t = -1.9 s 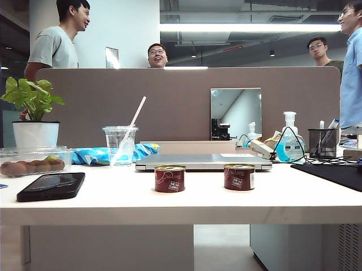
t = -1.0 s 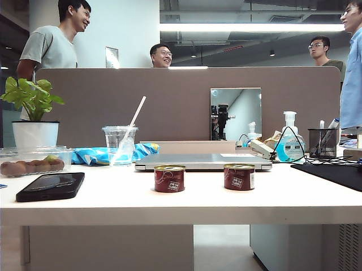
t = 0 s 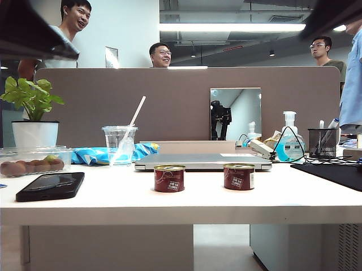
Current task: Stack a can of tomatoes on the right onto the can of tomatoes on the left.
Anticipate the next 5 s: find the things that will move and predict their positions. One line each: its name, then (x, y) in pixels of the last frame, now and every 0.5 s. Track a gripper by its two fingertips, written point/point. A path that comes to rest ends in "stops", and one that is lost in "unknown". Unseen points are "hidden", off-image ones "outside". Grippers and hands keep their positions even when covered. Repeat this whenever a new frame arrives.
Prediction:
dark red tomato can: (239, 177) (239, 177) (239, 177) (239, 177) (236, 176) (211, 146) (174, 140) (167, 152) (170, 157) stops
robot's left gripper: (78, 55)/(78, 55) (68, 77)/(68, 77) (68, 78)/(68, 78) (68, 78)/(68, 78) (68, 78)/(68, 78) (68, 78)/(68, 78) (68, 78)/(68, 78) (68, 78)/(68, 78) (68, 78)/(68, 78) (68, 75)/(68, 75) (72, 53)/(72, 53)
robot's right gripper: (303, 38)/(305, 38) (234, 128)/(256, 124) (213, 159)/(242, 151) (223, 182)/(251, 173) (226, 181)/(245, 175) (212, 154)/(230, 150) (152, 138)/(171, 135) (157, 157)/(176, 152) (161, 163)/(180, 158) (155, 153)/(186, 146) (200, 67)/(201, 67)

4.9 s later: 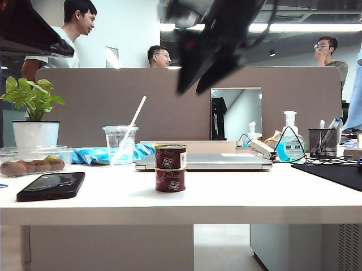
robot's left gripper: (74, 53)/(74, 53) (59, 56)/(59, 56) (70, 57)/(70, 57) (60, 43)/(60, 43) outside outside outside outside outside outside outside
robot's right gripper: (180, 94)/(199, 93) outside outside outside outside outside outside outside outside outside outside

